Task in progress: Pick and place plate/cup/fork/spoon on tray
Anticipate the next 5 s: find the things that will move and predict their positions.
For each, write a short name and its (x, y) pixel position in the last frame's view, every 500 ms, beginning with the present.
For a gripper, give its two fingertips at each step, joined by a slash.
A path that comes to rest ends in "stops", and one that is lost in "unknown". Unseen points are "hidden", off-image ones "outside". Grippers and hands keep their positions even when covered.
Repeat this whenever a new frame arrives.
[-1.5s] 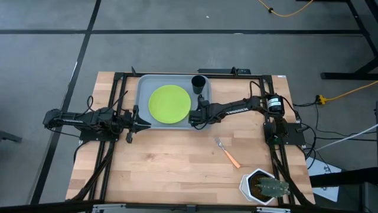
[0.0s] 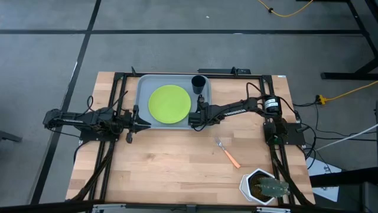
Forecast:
robot's right gripper: (205, 118)/(205, 118) (205, 118)/(205, 118) (205, 117)/(205, 117) (213, 150)/(213, 150) (212, 160)/(213, 160) (217, 159)/(218, 159) (225, 155)/(225, 155) (224, 155)/(227, 154) (227, 157)/(230, 154) (227, 157)/(230, 155) (222, 157)/(223, 156)

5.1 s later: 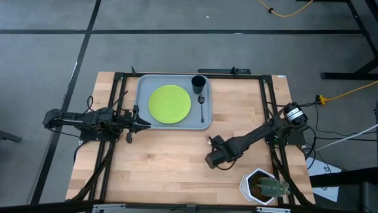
fork with orange handle: (219, 151) (207, 130) (197, 113) (196, 110) stops
robot's right gripper: (219, 155)/(220, 154) (200, 128)/(202, 127) (195, 115)/(197, 115) (194, 113)/(196, 113) (194, 112)/(196, 112) (194, 112)/(198, 112) (193, 110)/(197, 109) (177, 111)/(180, 108) (181, 130)/(182, 126) (208, 129)/(208, 126) (226, 129)/(226, 125)

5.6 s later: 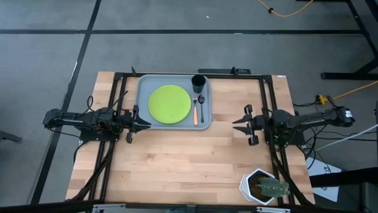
robot's left gripper: (151, 125)/(151, 127) (151, 125)/(151, 127) (151, 125)/(151, 127) (151, 125)/(151, 127) (151, 125)/(151, 127) (151, 126)/(150, 128) (142, 139)/(141, 141) (147, 131)/(147, 133) (148, 129)/(147, 131) (150, 119)/(150, 121) (151, 118)/(150, 121)

